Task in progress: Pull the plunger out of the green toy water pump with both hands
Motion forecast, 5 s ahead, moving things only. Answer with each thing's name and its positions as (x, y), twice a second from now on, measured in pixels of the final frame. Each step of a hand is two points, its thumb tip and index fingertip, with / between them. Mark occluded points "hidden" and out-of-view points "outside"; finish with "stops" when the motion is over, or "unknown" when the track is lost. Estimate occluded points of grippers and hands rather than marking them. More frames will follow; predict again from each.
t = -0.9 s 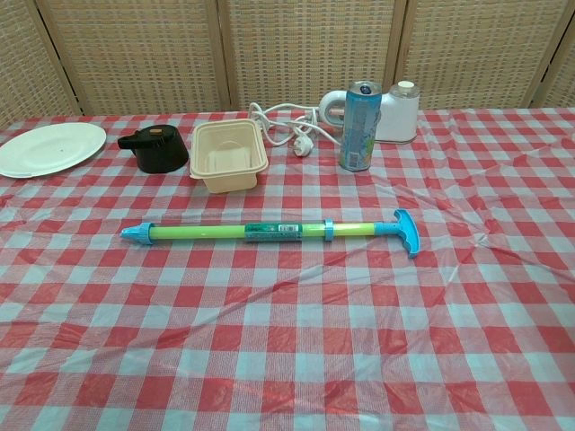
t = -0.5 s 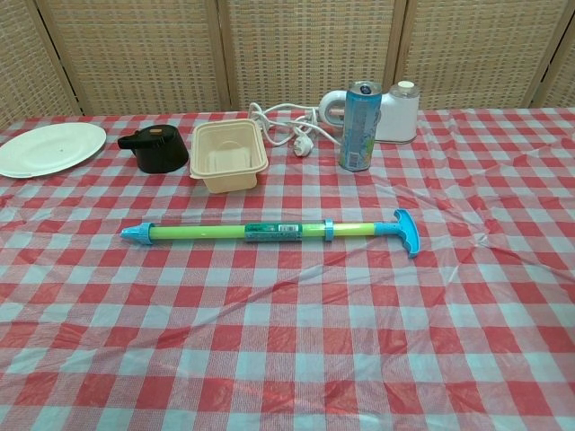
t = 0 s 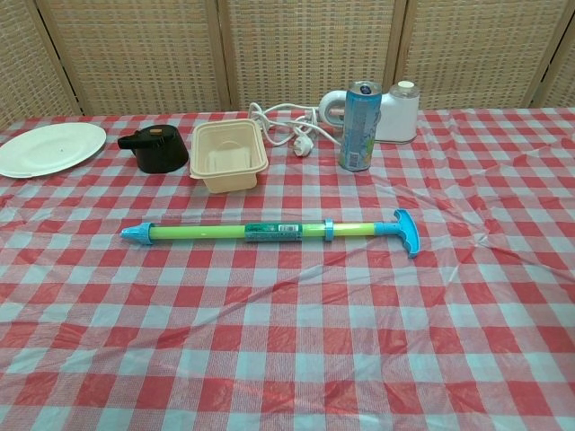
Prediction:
green toy water pump with blue handle: (270, 232) (270, 232) (270, 232) (270, 232) (270, 232) (270, 232) (273, 235) (262, 225) (243, 196) (226, 175) (215, 170)
left robot hand: outside outside outside outside outside outside outside outside outside (1, 137)/(31, 79) (37, 140)/(64, 96)
right robot hand: outside (573, 224)/(542, 123) (461, 255)/(425, 192) (387, 256)/(362, 215) (360, 230)/(347, 206) (370, 236)/(359, 218) (379, 243)/(372, 225) (374, 236)/(369, 219) (367, 211)/(361, 192) (358, 195)/(351, 175) (349, 191)/(343, 171)

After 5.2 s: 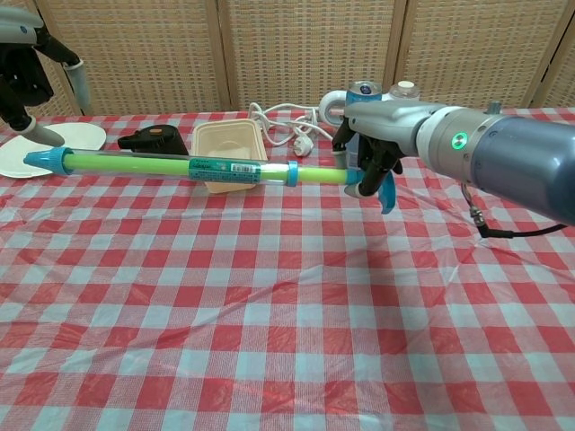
green toy water pump with blue handle: (212, 170) (204, 166) (199, 166) (200, 163) (191, 160) (182, 158) (178, 154) (182, 151) (218, 193) (255, 247) (255, 246)
left robot hand: (61, 142)/(85, 107) (51, 164)/(79, 127) (66, 173)/(90, 140) (72, 166)/(86, 142) (45, 165)/(57, 141) (14, 167)/(26, 143) outside outside outside (0, 160)/(17, 103) (0, 144)/(6, 80)
right robot hand: (347, 189)/(341, 170) (341, 188)/(336, 167) (339, 189)/(333, 169) (344, 188)/(338, 167) (368, 182)/(363, 162) (408, 173)/(404, 154) (438, 162)/(433, 144) (445, 159)/(442, 141) (461, 185)/(448, 144) (477, 202)/(441, 129) (488, 207)/(446, 118)

